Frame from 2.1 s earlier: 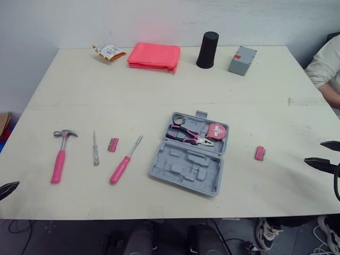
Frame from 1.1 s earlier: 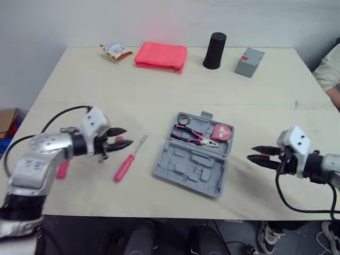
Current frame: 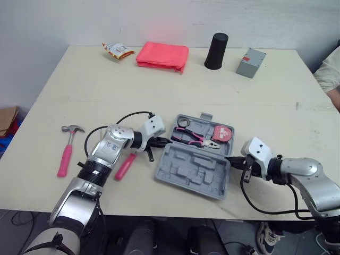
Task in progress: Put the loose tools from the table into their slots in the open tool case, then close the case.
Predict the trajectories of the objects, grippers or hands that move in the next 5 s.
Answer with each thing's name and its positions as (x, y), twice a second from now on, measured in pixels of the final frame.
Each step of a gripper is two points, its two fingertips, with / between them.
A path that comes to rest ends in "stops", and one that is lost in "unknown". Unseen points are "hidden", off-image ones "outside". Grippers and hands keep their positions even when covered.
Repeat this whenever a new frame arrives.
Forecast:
clear tester screwdriver: hidden (101, 147) (101, 147) (100, 147) (96, 150) (92, 152) (94, 151) (100, 147) (100, 147) (107, 145) (151, 138)
pink-handled hammer: (68, 149) (68, 149) (68, 149) (67, 150) (62, 153) (58, 156) (59, 155) (66, 150) (66, 150) (65, 151) (64, 152)
pink bit holder: hidden hidden (119, 142) (118, 142) (114, 144) (110, 146) (112, 145) (118, 142) (118, 142) (117, 143) (116, 144)
pink bit holder: hidden hidden hidden (264, 156) (261, 154) (258, 152) (257, 151) hidden hidden hidden (264, 156)
left gripper: (172, 142)/(171, 141) (170, 150)/(168, 148) (160, 151)/(158, 149) (112, 150)/(110, 148) (50, 173)/(48, 171) (23, 180)/(12, 179) (78, 158)/(51, 156) (110, 155)/(84, 154) (109, 152)/(91, 152) (108, 152)/(104, 151) (145, 143)/(142, 138)
right gripper: (225, 159)/(225, 157) (224, 156)/(224, 154) (232, 156)/(232, 154) (269, 158)/(271, 155) (298, 160)/(309, 149) (308, 156)/(324, 140) (254, 152)/(263, 129) (195, 167)/(196, 136) (191, 169)/(190, 136) (196, 169)/(196, 137) (219, 180)/(220, 152)

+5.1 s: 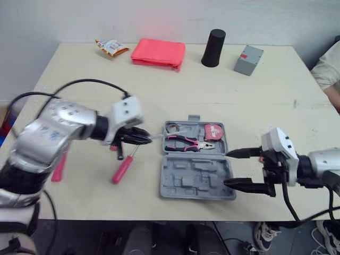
clear tester screwdriver: (159, 136) (184, 157) (187, 158) (188, 158) (188, 159) (189, 159) (189, 159) (186, 162) (187, 163) (185, 162) (184, 162)
left gripper: (152, 141)/(150, 135) (172, 158)/(171, 154) (177, 159)/(177, 155) (181, 160)/(181, 153) (188, 160)/(188, 148) (191, 157)/(190, 154) (193, 159)/(192, 157) (191, 162)/(190, 160) (192, 163)/(191, 161) (140, 168)/(130, 165) (87, 173)/(69, 169)
right gripper: (224, 183)/(225, 155) (227, 188)/(231, 160) (226, 186)/(230, 158) (223, 185)/(228, 158) (223, 185)/(228, 158) (218, 183)/(224, 156) (218, 183)/(225, 156) (219, 184)/(225, 157) (219, 184)/(226, 158) (250, 176)/(260, 153) (280, 168)/(294, 149)

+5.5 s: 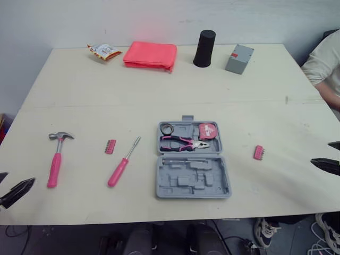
pink-handled hammer: (57, 158) (56, 158) (60, 155) (57, 156) (123, 130) (184, 158) (198, 169) (198, 170) stops
pink bit holder: (110, 147) (109, 147) (113, 145) (112, 145) (113, 146) hidden (115, 143) (115, 143) (115, 144) (117, 145) (118, 146)
left gripper: (35, 178)/(8, 173) (81, 155)/(54, 148) (61, 163)/(35, 167) (61, 163)/(52, 164) (120, 139)/(114, 132) (175, 163)/(172, 155) (188, 173)/(186, 165) (195, 170)/(194, 166) (203, 167)/(202, 165) (204, 171)/(203, 169) (184, 173)/(180, 170)
right gripper: (310, 160)/(328, 144) (252, 151)/(261, 127) (212, 156)/(212, 122) (209, 155)/(209, 123) (220, 164)/(220, 133) (234, 188)/(234, 158) (236, 190)/(239, 161) (234, 188)/(237, 160) (231, 188)/(234, 160) (232, 190)/(236, 163) (243, 189)/(250, 164)

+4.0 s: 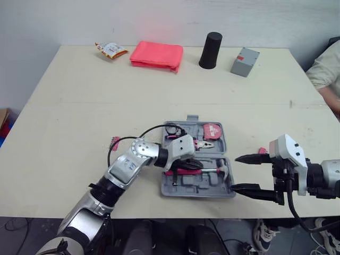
pink bit holder: (115, 143) (117, 145) (118, 146) (117, 146) (116, 146) (113, 146) (111, 147) (113, 145) (113, 145) (113, 146) (140, 147)
left gripper: (203, 167)/(202, 165) (204, 171)/(203, 169) (187, 173)/(184, 170) (138, 173)/(126, 168) (88, 173)/(69, 165) (70, 168)/(46, 160) (107, 157)/(85, 150) (118, 151)/(98, 144) (120, 148)/(104, 142) (118, 148)/(108, 144) (141, 151)/(137, 143)
right gripper: (231, 188)/(234, 160) (232, 189)/(236, 162) (242, 189)/(248, 164) (268, 183)/(279, 162) (294, 178)/(311, 161) (290, 168)/(307, 150) (227, 159)/(235, 132) (205, 166)/(211, 136) (202, 167)/(207, 137) (201, 166)/(207, 136) (206, 173)/(210, 142)

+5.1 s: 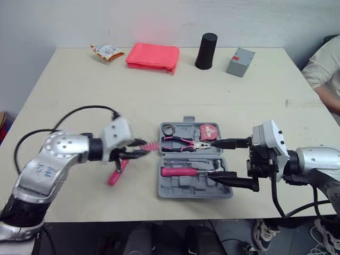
grey tool case: (194, 160) (197, 160) (198, 160) (200, 159) stops
clear tester screwdriver: (184, 163) (186, 163) (188, 162) (190, 162) stops
pink-handled hammer: (193, 172) (196, 172) (198, 171) (201, 171) stops
pink bit holder: (150, 147) (167, 177) (174, 178) (179, 179) stops
left gripper: (150, 152)/(147, 142) (165, 181)/(164, 174) (172, 182)/(170, 175) (177, 184)/(176, 177) (181, 185)/(180, 178) (175, 190)/(167, 168) (184, 175)/(182, 172) (182, 178)/(181, 176) (174, 179)/(172, 175) (142, 168)/(133, 155) (116, 159)/(101, 144)
right gripper: (207, 175)/(210, 144) (210, 197)/(210, 165) (210, 197)/(210, 165) (209, 197)/(210, 165) (208, 195)/(210, 164) (209, 198)/(211, 167) (210, 190)/(214, 160) (210, 190)/(214, 161) (216, 188)/(222, 161) (244, 174)/(258, 153) (268, 170)/(290, 155)

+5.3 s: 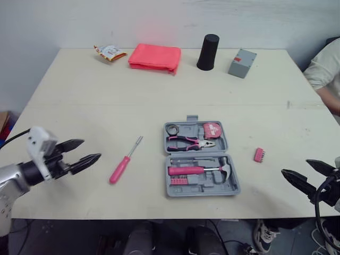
pink bit holder: (259, 155) (255, 152) (254, 152) (254, 151) (254, 150) (255, 149) (252, 147) (230, 150) (210, 181) (206, 176) (202, 176)
left gripper: (101, 155)/(84, 141) (170, 157)/(170, 123) (193, 165)/(195, 129) (193, 165)/(196, 129) (194, 165)/(196, 128) (194, 165)/(196, 129) (192, 167)/(194, 131) (176, 176)/(179, 143) (169, 192)/(170, 158) (170, 189)/(169, 155) (170, 188)/(169, 155)
right gripper: (281, 171)/(306, 160) (241, 161)/(267, 161) (237, 156)/(263, 156) (243, 155)/(261, 154) (250, 155)/(259, 153) (252, 154)/(259, 152) (249, 152)/(256, 149) (230, 156)/(235, 149) (213, 185)/(211, 175) (209, 180)/(208, 170) (205, 180)/(204, 170)

